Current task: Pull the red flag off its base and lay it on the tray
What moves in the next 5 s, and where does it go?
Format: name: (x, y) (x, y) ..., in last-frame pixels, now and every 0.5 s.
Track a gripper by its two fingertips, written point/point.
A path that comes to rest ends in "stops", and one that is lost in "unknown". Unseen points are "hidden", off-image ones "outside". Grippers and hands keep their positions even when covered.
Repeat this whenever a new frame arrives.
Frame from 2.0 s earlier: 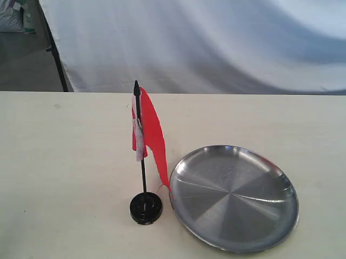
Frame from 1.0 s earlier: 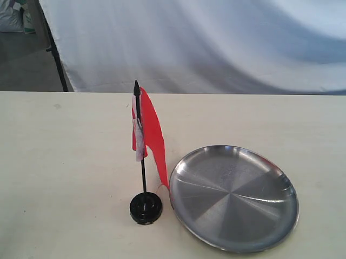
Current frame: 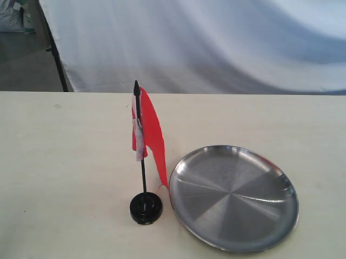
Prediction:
red flag on black pole: (147, 138) (147, 138) (147, 138) (147, 138) (146, 137) (143, 135) (142, 106) (190, 108) (204, 148) (203, 173) (202, 182)
robot's right gripper: outside outside outside (176, 176)/(177, 176) (144, 193)/(155, 187) (121, 179)/(146, 166) (138, 166)/(140, 165) (174, 139)/(176, 138) (203, 185)/(205, 185) (207, 204)/(209, 203) (195, 204)/(218, 194)

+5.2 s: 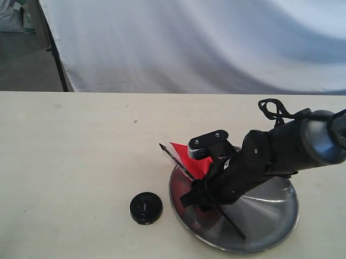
red flag on black pole: (202, 186) (210, 192) stops
robot's right gripper: (195, 204)/(218, 194) (221, 141)/(222, 141) (247, 122)/(247, 122) (273, 138)/(273, 138) outside outside (328, 238)/(329, 237) (345, 226)/(345, 226) (342, 227)/(343, 227) (342, 227)/(342, 227) outside

